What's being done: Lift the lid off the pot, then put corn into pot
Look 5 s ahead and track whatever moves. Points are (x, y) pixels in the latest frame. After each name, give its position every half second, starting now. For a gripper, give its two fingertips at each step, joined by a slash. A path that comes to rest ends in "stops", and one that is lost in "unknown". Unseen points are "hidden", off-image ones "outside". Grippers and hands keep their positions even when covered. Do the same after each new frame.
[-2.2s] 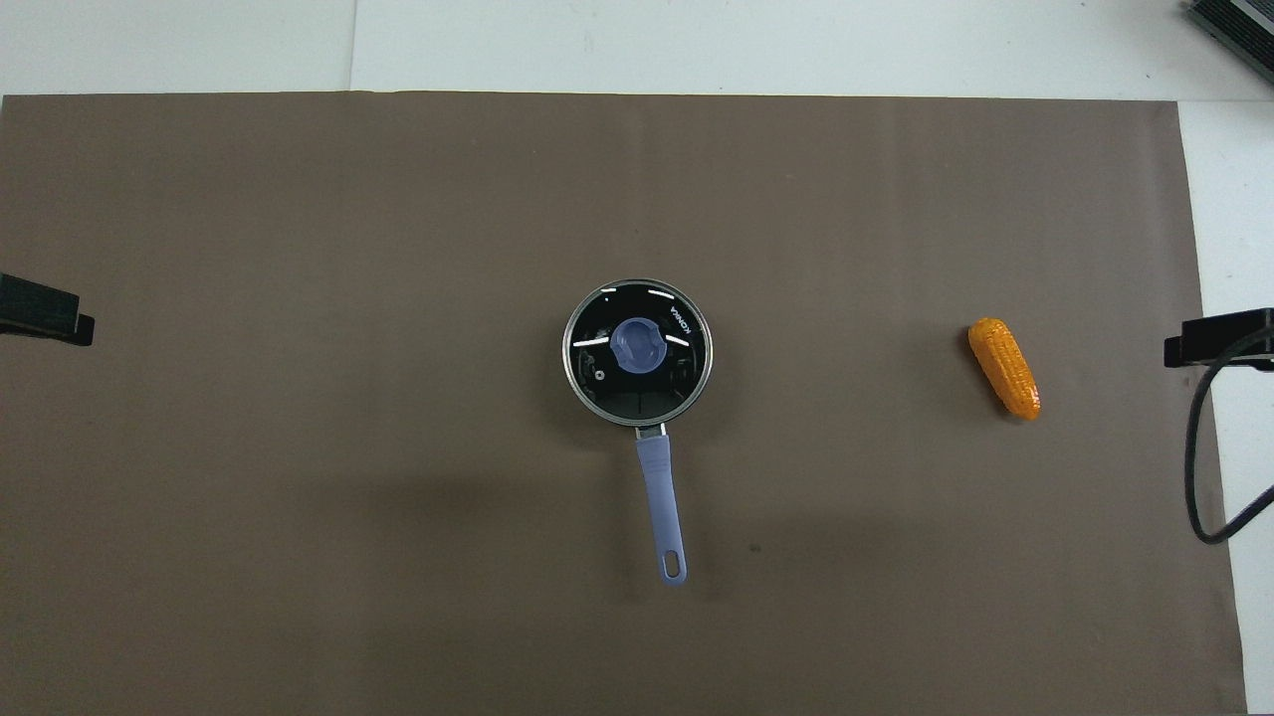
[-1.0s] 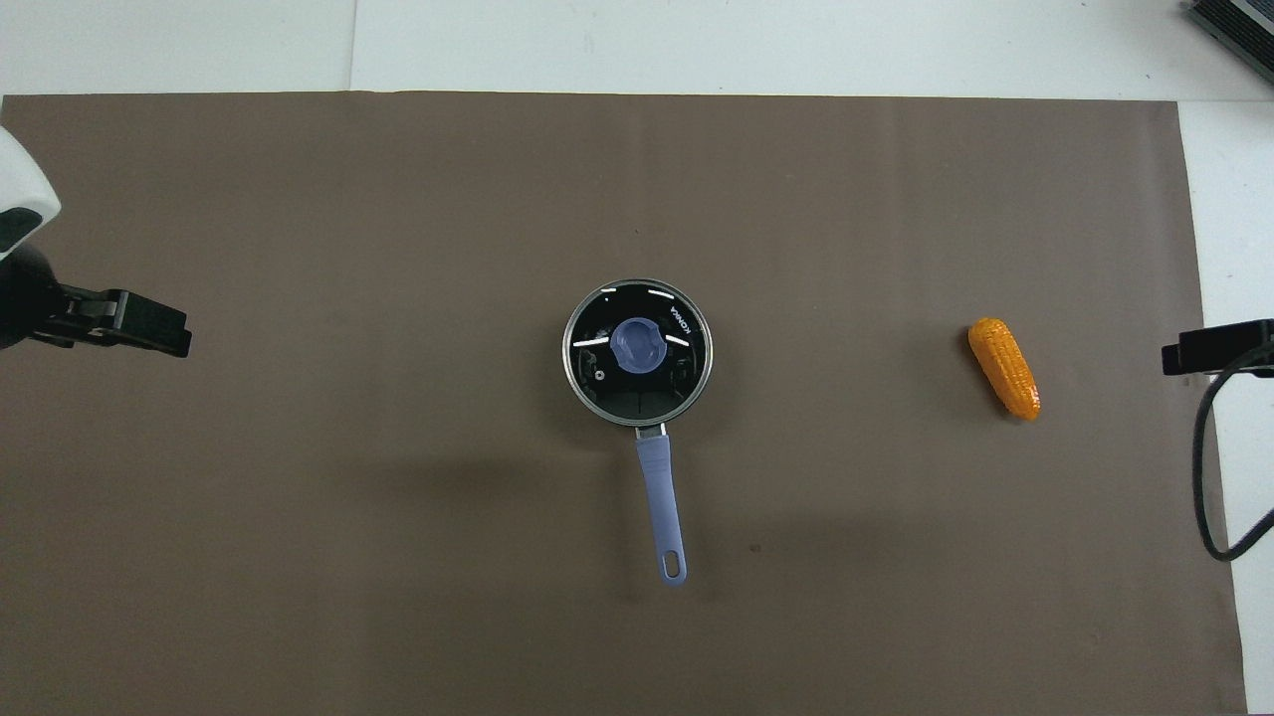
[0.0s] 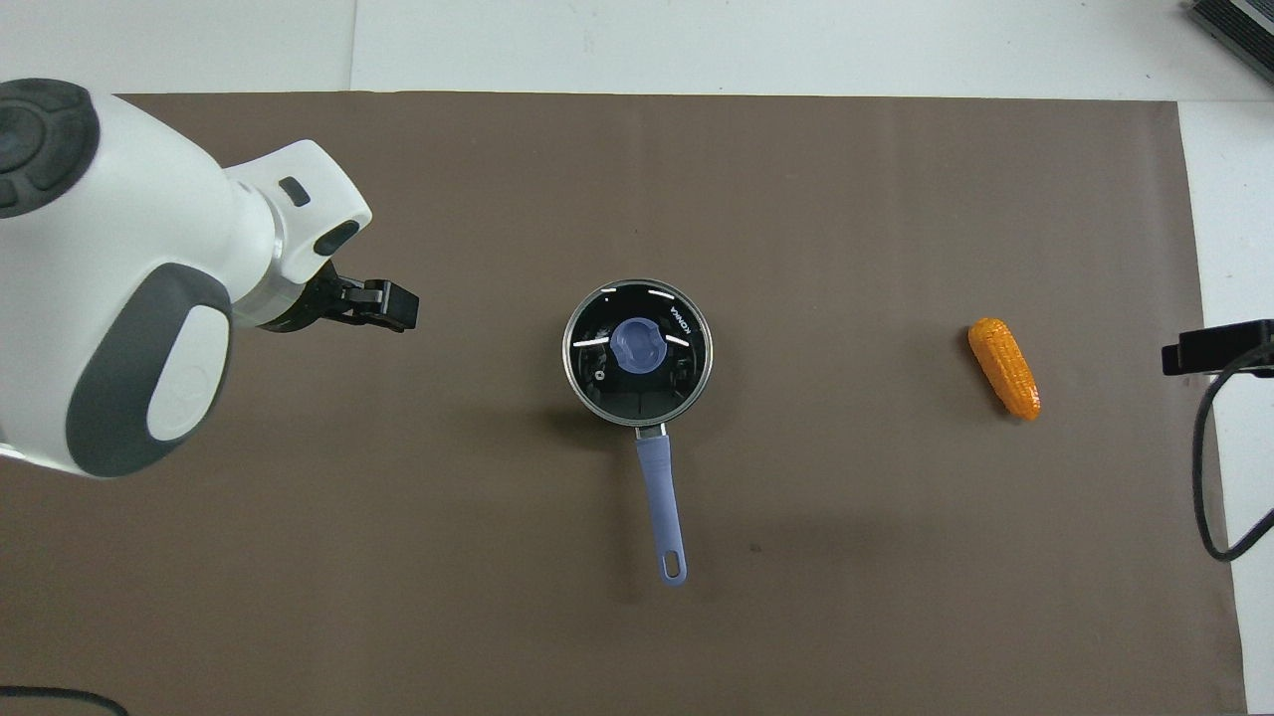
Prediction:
glass lid with blue knob: (637, 352) (637, 352) (637, 352) (637, 352) (637, 352) (636, 351) (618, 339) (529, 316) (383, 300) (263, 301) (236, 307)
orange corn cob: (1003, 368) (1003, 368) (1003, 368) (1003, 368) (1003, 368) (1003, 368) (1003, 368) (1004, 368) (1007, 360) (1009, 325) (925, 308)
left gripper: (354, 296)/(350, 316) (503, 298)/(502, 327) (605, 299)/(604, 346) (648, 306)/(639, 364) (649, 319)/(636, 366) (644, 328)/(630, 362) (623, 315)/(612, 350) (524, 287)/(517, 323) (369, 269)/(363, 307) (246, 276)/(238, 314) (217, 285)/(210, 321)
right gripper: outside outside outside outside outside (1119, 326)/(1157, 316) (1028, 348)/(1074, 331) (998, 372)/(1034, 356) (993, 366)/(1024, 352) (995, 331)/(1028, 318) (910, 312)/(945, 303)

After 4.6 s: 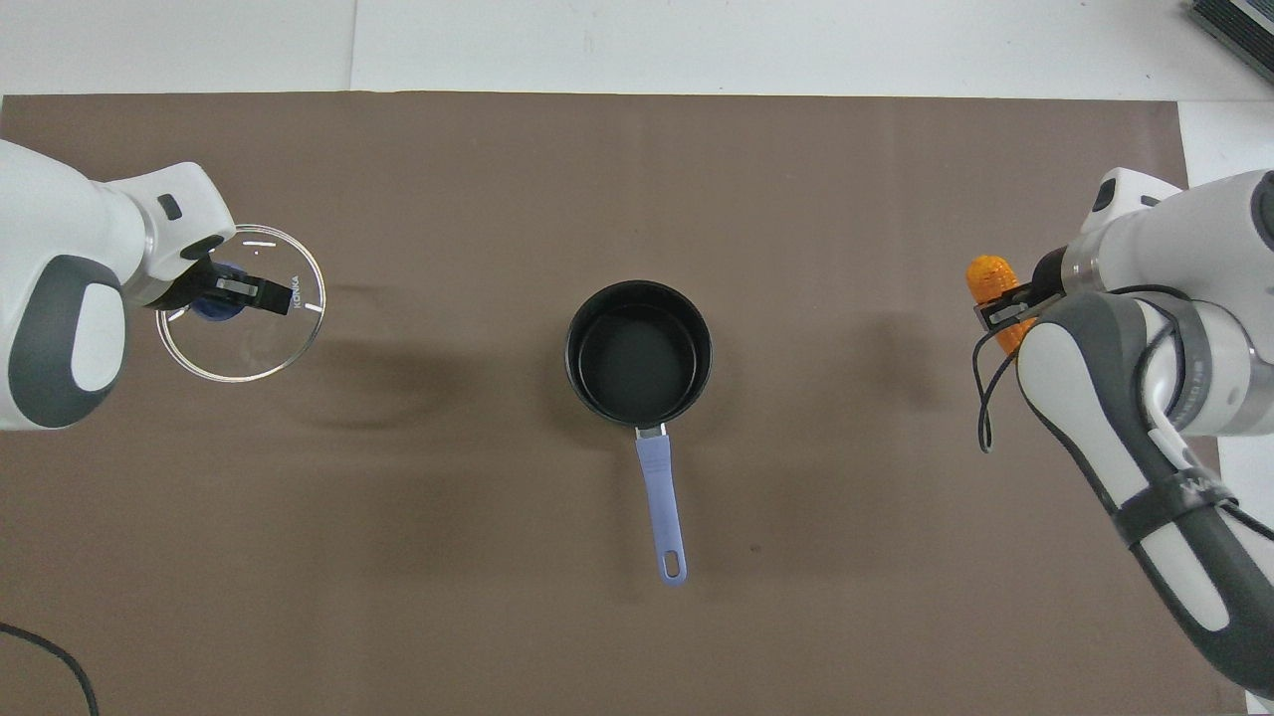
orange corn cob: (1007, 312) (905, 307) (784, 314) (705, 326) hidden hidden hidden (665, 360) stops
left gripper: (223, 278)/(215, 316) (215, 286)/(209, 323) (223, 294)/(217, 329) (226, 281)/(219, 322) (186, 244)/(180, 291) (116, 222)/(112, 250) (53, 252)/(47, 277) outside outside (36, 314)/(32, 336) (42, 314)/(38, 336)
right gripper: (993, 318)/(1027, 306) (890, 311)/(925, 302) (767, 315)/(803, 311) (665, 336)/(699, 335) (639, 354)/(669, 354) (647, 358)/(677, 358) (642, 358)/(684, 358) (661, 321)/(711, 321) (787, 265)/(836, 264) (965, 244)/(1013, 240) (1134, 282)/(1179, 276)

